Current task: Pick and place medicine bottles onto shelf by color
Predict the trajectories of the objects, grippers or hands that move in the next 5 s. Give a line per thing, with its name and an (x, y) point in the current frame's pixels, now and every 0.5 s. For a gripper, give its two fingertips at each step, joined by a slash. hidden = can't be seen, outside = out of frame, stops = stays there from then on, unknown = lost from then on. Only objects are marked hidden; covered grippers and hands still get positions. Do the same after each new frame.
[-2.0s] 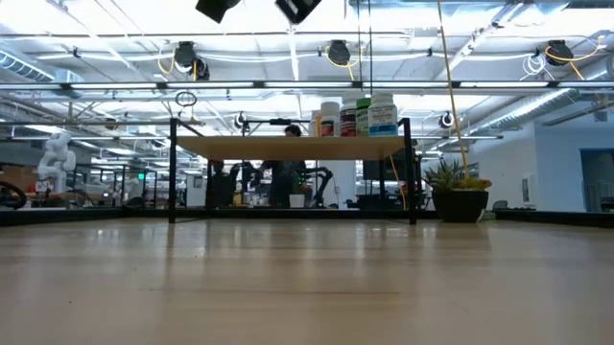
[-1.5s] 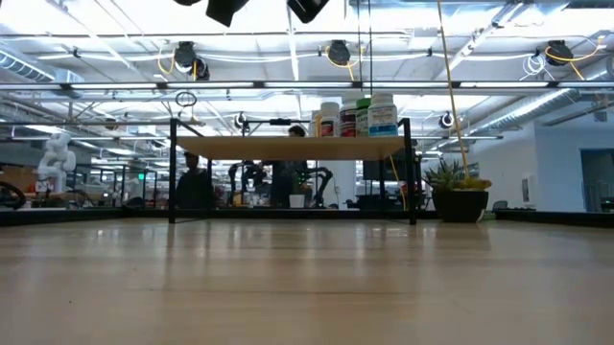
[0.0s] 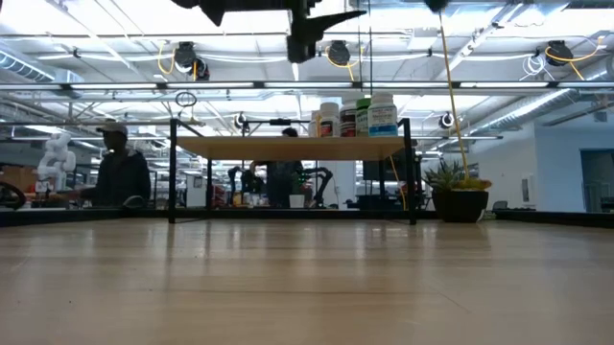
white bottle with blue label: hidden hidden (383, 19) (377, 32) (370, 45) (351, 31) (331, 16) (289, 69) (280, 112) (280, 123) (279, 126)
robot's left gripper: (365, 6)/outside outside (378, 33)/outside (381, 33)/outside (380, 35)/outside (381, 33)/(386, 4) outside (290, 51)/(292, 42) (286, 103)/(287, 98) (285, 115)/(287, 108) (275, 80)/(279, 68)
robot's right gripper: outside (398, 24)/(393, 45) (381, 24)/(376, 46) (381, 62)/(376, 82) (372, 52)/(367, 73) (373, 62)/(367, 83) (383, 17)/(378, 45) (381, 53)/(384, 83) (386, 82)/(394, 109) (377, 83)/(392, 108) (355, 78)/(369, 102)

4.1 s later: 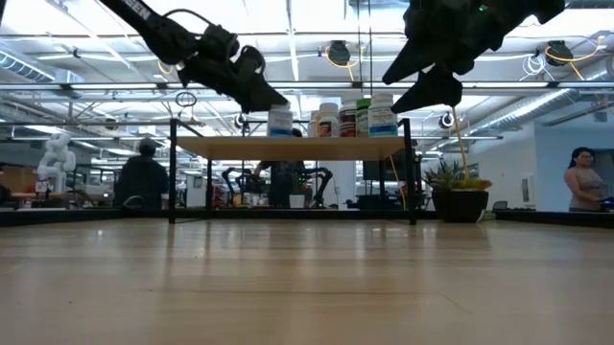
small pinkish-white bottle: hidden hidden hidden hidden hidden hidden hidden hidden (128, 132) (242, 102) (266, 121)
robot's left gripper: (286, 108)/(288, 102) (285, 115)/(287, 107) (268, 59)/(273, 48) (162, 54)/(154, 19) (17, 93)/outside outside outside outside (126, 134)/(129, 126) (239, 102)/(246, 96) (262, 120)/(272, 115)
robot's right gripper: (385, 82)/(394, 110) (374, 79)/(389, 105) (342, 71)/(354, 97) (302, 71)/(308, 102) (244, 65)/(253, 103) (245, 57)/(253, 100) (248, 64)/(257, 107) (250, 63)/(257, 109) (280, 78)/(289, 112) (296, 73)/(311, 100) (308, 96)/(326, 121)

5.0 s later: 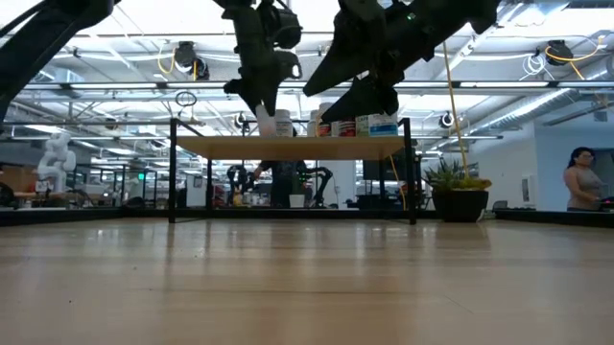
amber pill bottle: hidden hidden hidden hidden hidden hidden hidden hidden hidden (72, 125) (224, 97)
robot's left gripper: (262, 120)/(272, 115) (263, 120)/(280, 113) (233, 45)/(247, 35) (48, 52)/(47, 21) outside outside outside outside outside (81, 125)/(56, 102) (222, 99)/(226, 87)
robot's right gripper: (308, 96)/(326, 121) (307, 100)/(326, 125) (305, 86)/(319, 118) (299, 77)/(314, 112) (305, 84)/(318, 119) (324, 106)/(335, 141) (319, 99)/(331, 136) (316, 95)/(328, 133) (316, 95)/(328, 133) (315, 95)/(329, 134) (321, 106)/(336, 143)

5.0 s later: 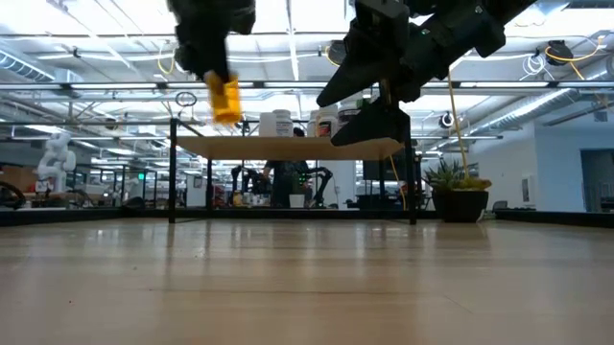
amber pill bottle: (224, 97) (242, 106) (261, 114) (272, 120) stops
robot's left gripper: (222, 99)/(226, 87) (258, 105)/(269, 97) (270, 115)/(282, 108) (249, 104)/(262, 94) (161, 82)/(175, 69) outside outside outside outside outside outside
robot's right gripper: (321, 106)/(336, 143) (321, 116)/(339, 151) (321, 117)/(340, 152) (323, 115)/(341, 151) (321, 119)/(335, 149) (321, 119)/(330, 143) (310, 104)/(318, 129) (309, 98)/(318, 127) stops

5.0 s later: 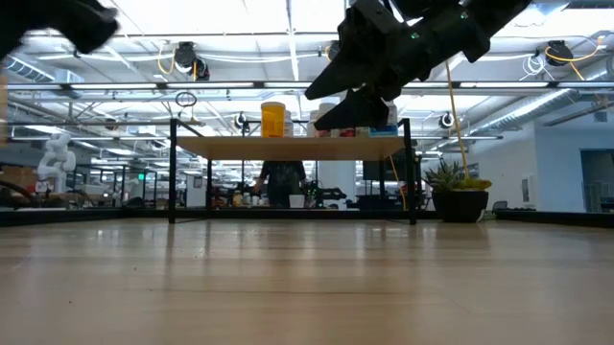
amber pill bottle: (0, 110) (137, 108) (209, 99) (210, 121) stops
robot's left gripper: outside (136, 102)/(153, 91) (200, 98)/(215, 91) (208, 116)/(225, 109) (237, 51)/(252, 37) (235, 4)/outside (192, 60)/(191, 58) (163, 62)/(162, 60) (148, 91)/(146, 90) (148, 53)/(148, 53) (129, 78)/(129, 77)
robot's right gripper: (309, 98)/(318, 127) (306, 98)/(320, 130) (306, 102)/(323, 134) (305, 103)/(324, 136) (290, 37)/(296, 81) outside outside (479, 22)/(478, 22) (478, 59)/(478, 59) (482, 76)/(482, 76) (504, 45)/(504, 45)

